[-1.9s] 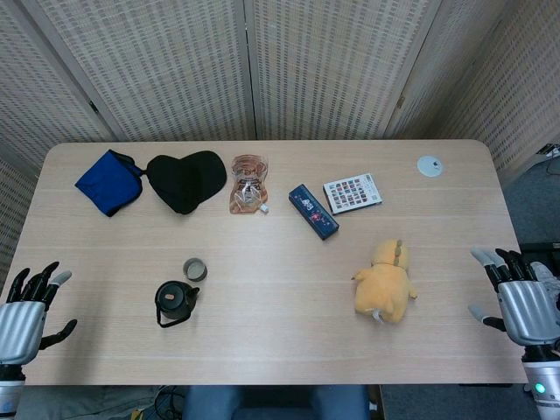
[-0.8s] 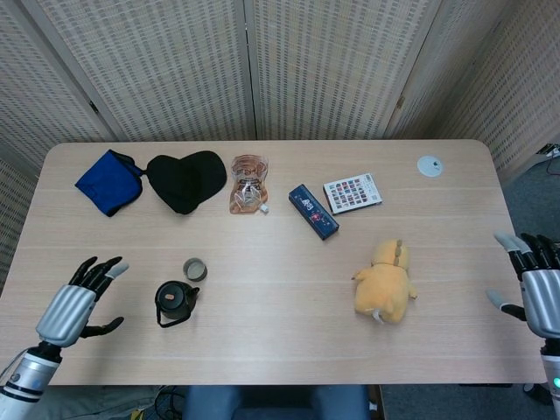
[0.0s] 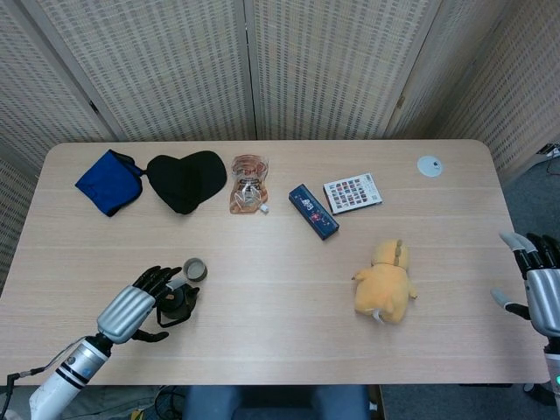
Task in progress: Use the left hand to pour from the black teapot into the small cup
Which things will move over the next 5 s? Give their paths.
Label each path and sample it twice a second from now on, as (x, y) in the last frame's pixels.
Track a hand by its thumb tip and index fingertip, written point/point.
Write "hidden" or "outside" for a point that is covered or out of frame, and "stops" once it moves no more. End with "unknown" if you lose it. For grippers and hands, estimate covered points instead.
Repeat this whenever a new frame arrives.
black teapot: (176, 302) (176, 302) (176, 302) (173, 294) (167, 276) (165, 268) stops
left robot hand: (168, 333)/(185, 281) (183, 339)/(205, 285) (185, 330)/(207, 278) (178, 317)/(194, 263) (163, 299)/(175, 249) (153, 290)/(165, 237) (153, 296)/(163, 263) (151, 303)/(158, 274) (151, 305)/(157, 277) (154, 309)/(159, 281) (157, 313)/(161, 284)
right robot hand: (492, 291)/(501, 234) (497, 291)/(506, 233) (501, 291)/(512, 232) (501, 292)/(512, 233) (500, 291)/(510, 233) (501, 292)/(513, 234) (498, 293)/(508, 234) (506, 284)/(517, 223) (506, 285)/(519, 224) (509, 287)/(523, 227) (510, 289)/(525, 229)

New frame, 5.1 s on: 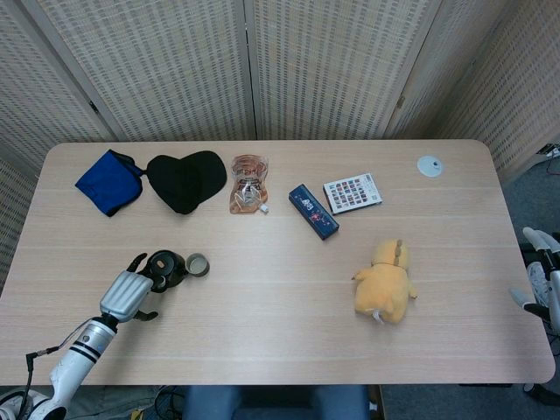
black teapot: (166, 270) (166, 271) (166, 274) (166, 276) (163, 279) (158, 282) (152, 277) (149, 272) (154, 271) (157, 265) (159, 258)
left robot hand: (157, 313)/(161, 284) (157, 317)/(162, 287) (157, 318)/(161, 290) (163, 314)/(158, 289) (161, 299)/(155, 287) (155, 286)/(147, 282) (148, 277)/(138, 275) (144, 274)/(134, 271) (151, 274)/(141, 270) (160, 268)/(151, 267) (167, 260)/(158, 262)
right robot hand: (510, 290)/(525, 229) (510, 290)/(525, 230) (508, 288)/(523, 228) (506, 285)/(521, 225) (510, 285)/(526, 226) (512, 286)/(528, 227) (513, 288)/(530, 229) (515, 291)/(533, 231) (517, 290)/(536, 230) (523, 285)/(545, 225) (528, 285)/(551, 225)

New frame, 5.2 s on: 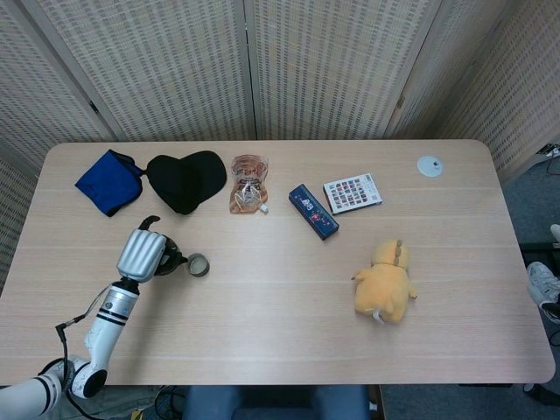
left robot hand: (170, 257)/(161, 261) (176, 257)/(166, 260) (181, 259)/(172, 260) (185, 261)/(176, 260) (184, 262)/(175, 260) (182, 261)/(173, 259) stops

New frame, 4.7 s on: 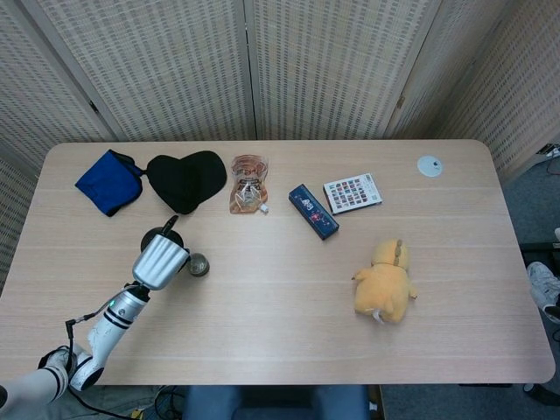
black teapot: (163, 249) (165, 250) (163, 250) (164, 253) (151, 253) (147, 259) (146, 265) stops
left robot hand: (182, 262)/(173, 260) (179, 256)/(170, 257) (170, 254)/(160, 253) (160, 253)/(149, 249) (149, 255)/(136, 249) (143, 259)/(133, 253) (151, 262)/(136, 257) (151, 265)/(136, 260) (155, 263)/(138, 260) (156, 262)/(140, 257) (155, 258)/(141, 240)
right robot hand: (531, 291)/(556, 230) (531, 290)/(555, 231) (529, 289)/(552, 229) (526, 287)/(549, 228) (524, 288)/(546, 228) stops

